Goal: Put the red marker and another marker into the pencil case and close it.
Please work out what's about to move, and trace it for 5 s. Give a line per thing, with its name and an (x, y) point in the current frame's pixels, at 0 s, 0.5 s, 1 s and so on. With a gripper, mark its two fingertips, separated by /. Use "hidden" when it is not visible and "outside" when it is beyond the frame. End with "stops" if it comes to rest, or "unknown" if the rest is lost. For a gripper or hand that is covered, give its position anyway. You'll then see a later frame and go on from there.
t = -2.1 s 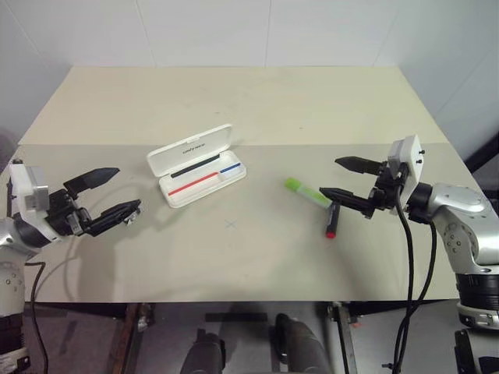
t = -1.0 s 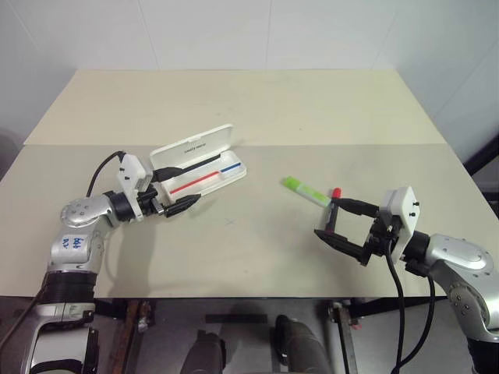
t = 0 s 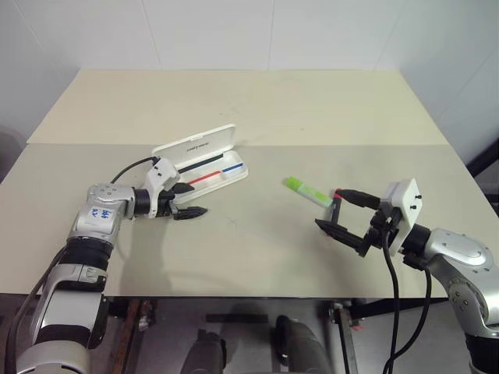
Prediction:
white pencil case: (200, 166) (200, 163) (198, 160) (201, 161) (216, 169) (229, 199) (228, 202) (232, 210) stops
left gripper: (195, 189)/(207, 210) (193, 184)/(205, 204) (193, 184)/(202, 197) (197, 189)/(201, 195) (203, 200)/(207, 206) (213, 228)/(215, 234) (213, 230)/(215, 236) (219, 228)/(219, 245) (221, 215)/(225, 246) (223, 203)/(231, 243) (206, 198)/(220, 240)
right gripper: (337, 192)/(315, 221) (336, 189)/(315, 218) (337, 188)/(316, 216) (337, 188)/(316, 216) (338, 189)/(317, 217) (342, 196)/(321, 225) (348, 224)/(331, 262) (349, 217)/(329, 253) (347, 211)/(328, 245) (346, 205)/(326, 237) (343, 197)/(317, 216)

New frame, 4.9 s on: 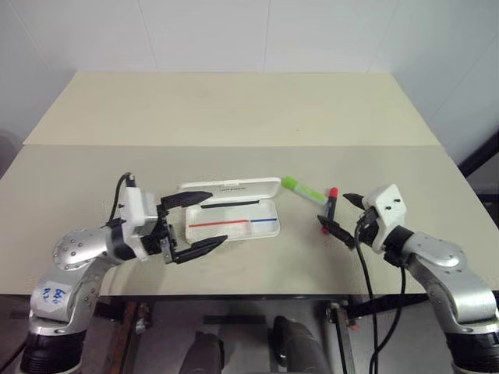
red and black marker: (333, 212) (333, 212) (341, 213) (337, 209) (346, 187) (314, 157) (278, 181) (243, 205) (222, 219) (223, 214) (225, 210)
left gripper: (213, 195)/(228, 237) (181, 210)/(189, 253) (177, 206)/(184, 251) (173, 206)/(179, 250) (170, 200)/(176, 245) (163, 201)/(168, 245) (149, 204)/(156, 249) (136, 208)/(143, 252) (129, 209)/(138, 254) (135, 207)/(144, 253) (143, 206)/(153, 251)
right gripper: (343, 195)/(317, 216) (345, 205)/(317, 218) (342, 210)/(315, 220) (341, 207)/(330, 213) (350, 187)/(340, 192) (320, 156)/(309, 164) (284, 178)/(277, 187) (248, 199)/(245, 210) (225, 213)/(225, 228) (226, 209)/(226, 239) (233, 206)/(234, 246)

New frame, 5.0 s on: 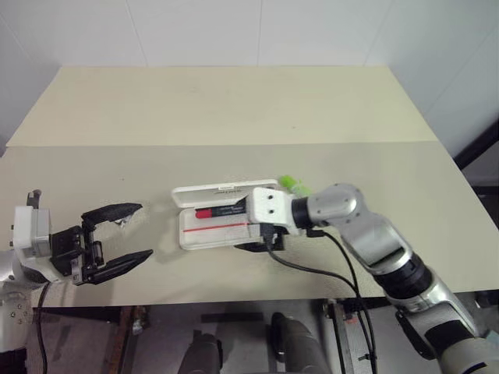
green highlighter: (300, 193) (300, 193) (300, 193) (298, 193) (304, 182) (317, 153) (274, 100) (251, 222) (215, 232) (204, 233) (199, 232)
left gripper: (143, 206)/(153, 251) (155, 197)/(169, 247) (172, 199)/(183, 248) (174, 193)/(184, 240) (174, 190)/(184, 238) (170, 186)/(179, 232) (165, 196)/(172, 244) (122, 215)/(129, 263) (113, 220)/(121, 267) stops
right gripper: (233, 206)/(234, 246) (287, 196)/(281, 232) (302, 185)/(284, 206) (302, 187)/(284, 203) (308, 177)/(294, 189) (323, 150)/(310, 158) (284, 97)/(268, 111) (255, 212)/(253, 231) (219, 223)/(218, 241) (206, 223)/(207, 240) (200, 221)/(201, 242)

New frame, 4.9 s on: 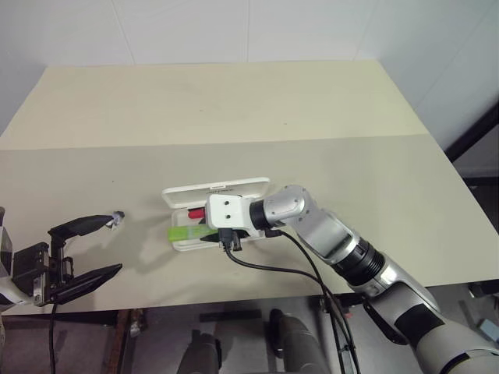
green highlighter: (197, 231) (206, 236) (206, 236) (209, 235) (211, 233) stops
small eraser in purple and white sleeve: (115, 220) (115, 220) (115, 220) (119, 217) (123, 215) (123, 215) (122, 216) (121, 204) (133, 158) (179, 142) (238, 178)
left gripper: (114, 217)/(122, 265) (115, 216)/(124, 263) (119, 210)/(133, 256) (100, 210)/(128, 241) (81, 210)/(124, 225) (79, 206)/(117, 213) (105, 210)/(133, 217) (119, 201)/(132, 206) (135, 156)/(141, 162) (179, 138)/(186, 147) (239, 174)/(244, 184)
right gripper: (200, 222)/(200, 238) (200, 218)/(206, 254) (214, 218)/(221, 261) (236, 192)/(238, 236) (258, 166)/(255, 211) (260, 162)/(255, 206) (261, 160)/(254, 204) (263, 159)/(255, 202) (281, 164)/(271, 207) (307, 182)/(295, 224) (320, 202)/(306, 241)

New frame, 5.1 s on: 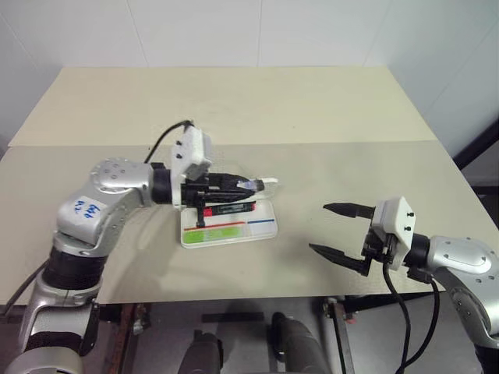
small eraser in purple and white sleeve: (250, 185) (272, 210) (274, 215) (274, 219) (267, 219) (266, 222) (264, 224) (260, 227) stops
left gripper: (251, 182)/(256, 192) (272, 205)/(276, 215) (274, 209)/(278, 220) (273, 214)/(276, 224) (266, 214)/(269, 224) (263, 217)/(265, 227) (263, 213)/(264, 235) (253, 186)/(257, 225) (224, 136)/(240, 177) (159, 113)/(174, 133) (153, 121)/(153, 124)
right gripper: (323, 206)/(309, 245) (321, 206)/(304, 242) (322, 206)/(304, 241) (319, 201)/(301, 236) (317, 199)/(299, 233) (317, 199)/(300, 234) (318, 199)/(300, 234) (319, 198)/(302, 232) (322, 195)/(306, 231) (325, 185)/(308, 220) (332, 189)/(315, 225)

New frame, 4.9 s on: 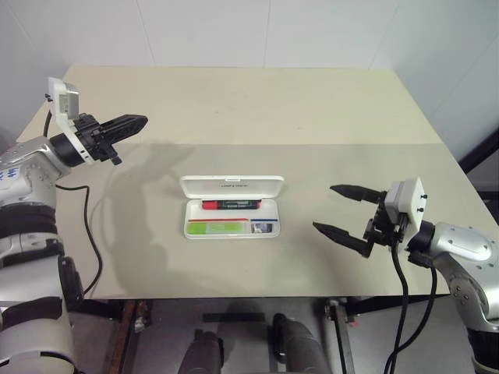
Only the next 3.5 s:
white pencil case: (231, 206) (231, 206) (232, 212) (232, 217) stops
left gripper: (147, 118)/(147, 121) (177, 136)/(178, 139) (195, 167)/(196, 169) (214, 197)/(214, 199) (221, 208)/(222, 211) (226, 217)/(227, 220) (227, 204)/(228, 209) (217, 189)/(222, 200)
right gripper: (330, 187)/(313, 223) (342, 197)/(327, 235) (358, 207)/(342, 244) (373, 217)/(357, 254) (370, 215)/(355, 252) (362, 208)/(348, 247) (354, 197)/(341, 234) (348, 185)/(337, 220)

